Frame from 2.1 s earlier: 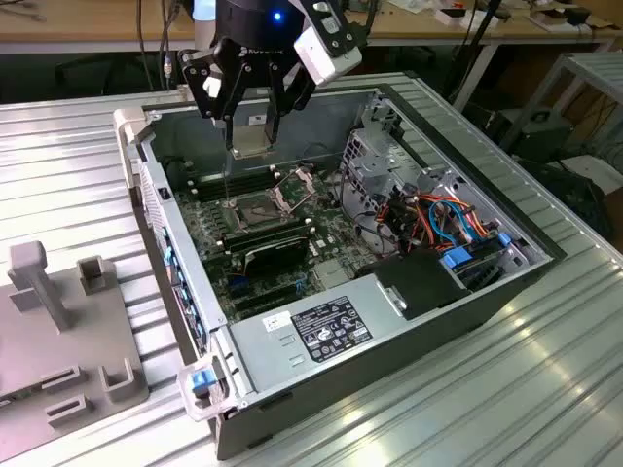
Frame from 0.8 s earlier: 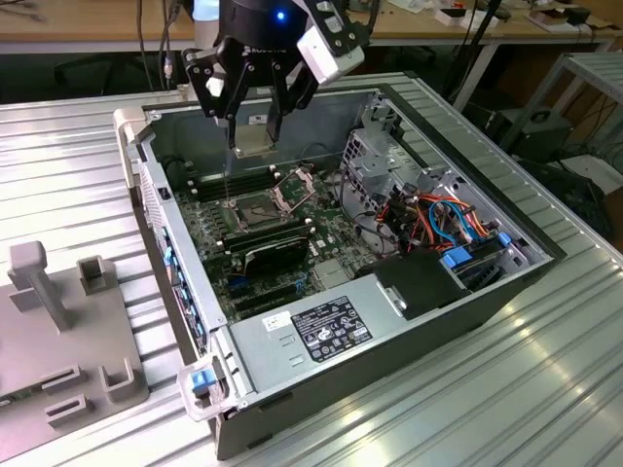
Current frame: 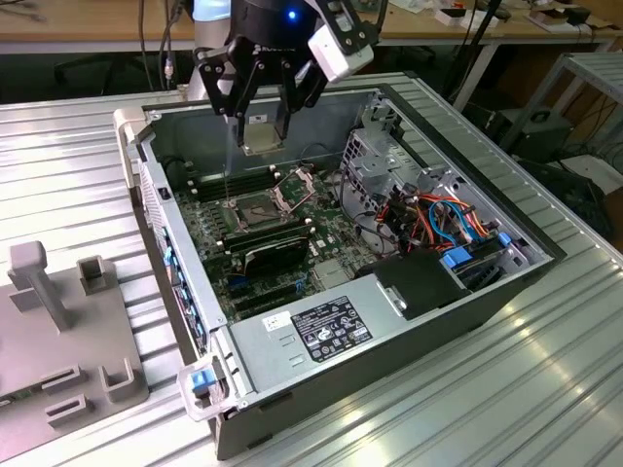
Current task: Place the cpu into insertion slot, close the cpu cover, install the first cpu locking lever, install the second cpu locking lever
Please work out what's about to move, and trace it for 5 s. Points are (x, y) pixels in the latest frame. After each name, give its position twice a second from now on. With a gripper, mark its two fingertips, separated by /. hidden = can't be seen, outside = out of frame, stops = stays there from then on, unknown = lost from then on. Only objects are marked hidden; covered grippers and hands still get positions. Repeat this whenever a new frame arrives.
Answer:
square metallic CPU: (261, 139) (265, 138) (268, 136) (270, 133) (272, 129) (275, 127) (277, 125) (280, 123) stops
gripper: (277, 139)/(241, 144) (281, 138)/(245, 142) (285, 136)/(249, 141) (286, 132)/(251, 137) (288, 129)/(253, 133) (291, 127)/(257, 131) (294, 124)/(260, 128) (296, 122)/(263, 126) stops

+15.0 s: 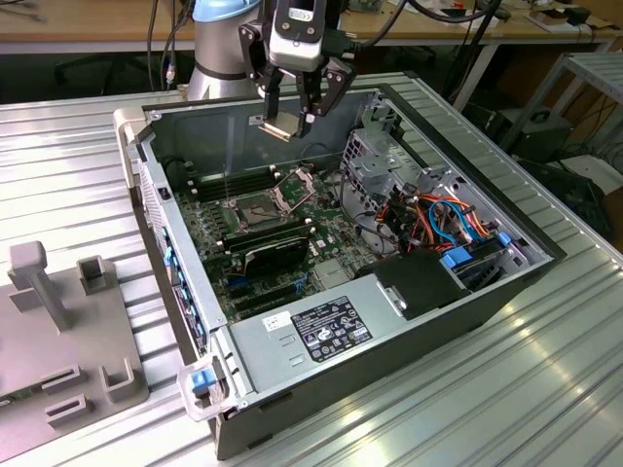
gripper: (301, 136)/(272, 120) (301, 137)/(273, 120) (300, 138)/(273, 121) (300, 139)/(273, 121) (299, 140)/(274, 122) (299, 141)/(274, 122) (298, 142)/(275, 123) (298, 143)/(275, 123) (296, 144)/(276, 124) stops

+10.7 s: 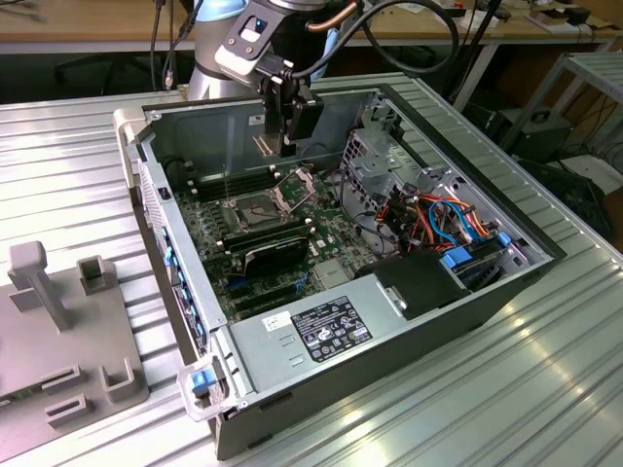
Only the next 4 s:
square metallic CPU: (274, 141) (273, 144) (272, 147) (271, 151) (271, 152) (271, 153) (271, 154) (270, 157) (268, 163)
gripper: (286, 156)/(273, 135) (285, 158)/(272, 137) (284, 161)/(271, 140) (282, 165)/(270, 144) (281, 168)/(269, 147) (281, 169)/(269, 148) (281, 169)/(269, 148) (281, 169)/(269, 148) (278, 178)/(266, 157)

